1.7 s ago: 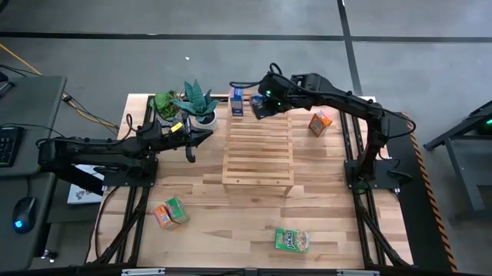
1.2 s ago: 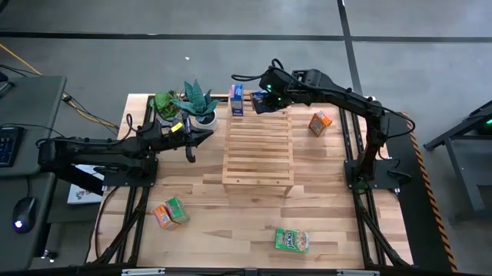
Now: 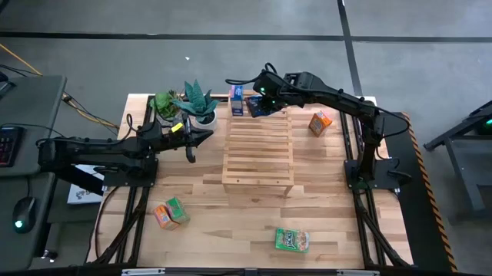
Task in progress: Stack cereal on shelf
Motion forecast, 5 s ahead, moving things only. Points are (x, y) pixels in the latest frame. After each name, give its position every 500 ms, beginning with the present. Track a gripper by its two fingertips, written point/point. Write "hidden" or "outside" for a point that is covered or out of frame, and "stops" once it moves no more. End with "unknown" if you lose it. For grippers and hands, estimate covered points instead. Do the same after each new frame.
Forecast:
robot's right gripper: (262, 106)/(268, 104) (259, 104)/(269, 101) (255, 100)/(266, 98) (252, 97)/(262, 94) (249, 97)/(259, 94) (250, 96)/(260, 93) (262, 95)/(272, 91) (281, 98)/(288, 94) (286, 100)/(286, 99) (269, 104)/(269, 104) (262, 101)/(262, 101)

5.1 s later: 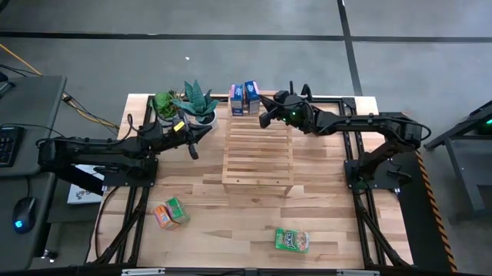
robot's right gripper: (262, 101)/(262, 101) (261, 103)/(261, 103) (258, 109)/(258, 109) (252, 125)/(252, 125) (247, 123)/(247, 123) (235, 118)/(235, 118) (238, 110)/(238, 110) (239, 107)/(239, 107) (235, 115)/(235, 115) (290, 131)/(290, 131) (317, 130)/(317, 130)

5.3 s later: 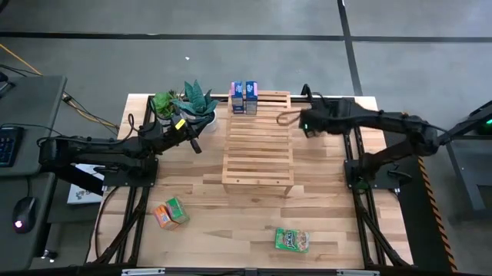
robot's right gripper: (321, 120)/(326, 118) (317, 112)/(330, 106) (315, 118)/(326, 112) (313, 114)/(325, 108) (316, 112)/(328, 105) (317, 111)/(329, 104) (316, 111)/(328, 104) (316, 110)/(328, 103) (317, 108)/(330, 103) (318, 108)/(331, 104) (317, 113)/(330, 109)

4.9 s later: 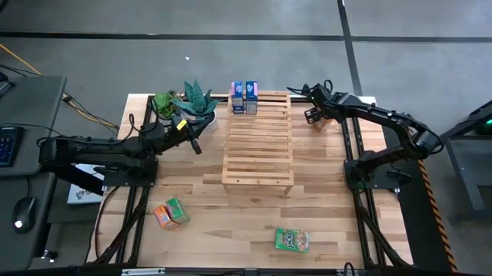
orange cereal box: (323, 120) (323, 120) (323, 117) (316, 106) (275, 123) (242, 134) (243, 122) stops
robot's right gripper: (317, 113)/(330, 109) (315, 117)/(328, 113) (320, 116)/(326, 114) (316, 99)/(323, 96) (274, 134)/(279, 128) (246, 127)/(251, 120) (248, 115)/(254, 110) (245, 117)/(251, 112) (242, 118)/(250, 110) (237, 115)/(245, 105) (246, 106)/(255, 95)

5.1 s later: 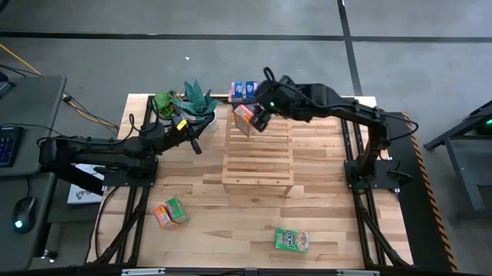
robot's left gripper: (210, 121)/(210, 121) (210, 121)/(210, 121) (211, 122)/(211, 122) (217, 133)/(217, 133) (233, 134)/(233, 134) (238, 130)/(238, 130) (237, 127)/(237, 127) (236, 125)/(236, 125) (233, 128)/(233, 128) stops
robot's right gripper: (255, 107)/(263, 96) (288, 114)/(289, 114) (271, 122)/(271, 122) (259, 120)/(259, 120) (256, 124)/(256, 124) (255, 127)/(255, 127) (252, 129)/(252, 129) (256, 122)/(256, 122) (249, 123)/(249, 123) (249, 128)/(249, 128) (246, 129)/(246, 129)

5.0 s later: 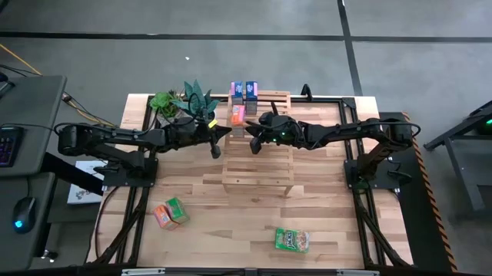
robot's left gripper: (232, 129)/(232, 129) (231, 129)/(231, 129) (231, 128)/(231, 128) (231, 128)/(231, 128) (232, 129)/(232, 129) (231, 128)/(231, 128) (231, 128)/(231, 128) (219, 123)/(219, 123) (215, 147)/(215, 147) (214, 164)/(214, 165) (212, 193)/(203, 208)
robot's right gripper: (246, 129)/(246, 129) (247, 125)/(247, 125) (246, 126)/(246, 126) (246, 123)/(246, 123) (246, 120)/(246, 120) (244, 121)/(244, 121) (246, 121)/(246, 121) (258, 120)/(258, 120) (270, 147)/(270, 147) (279, 156)/(279, 156) (279, 153)/(279, 153)

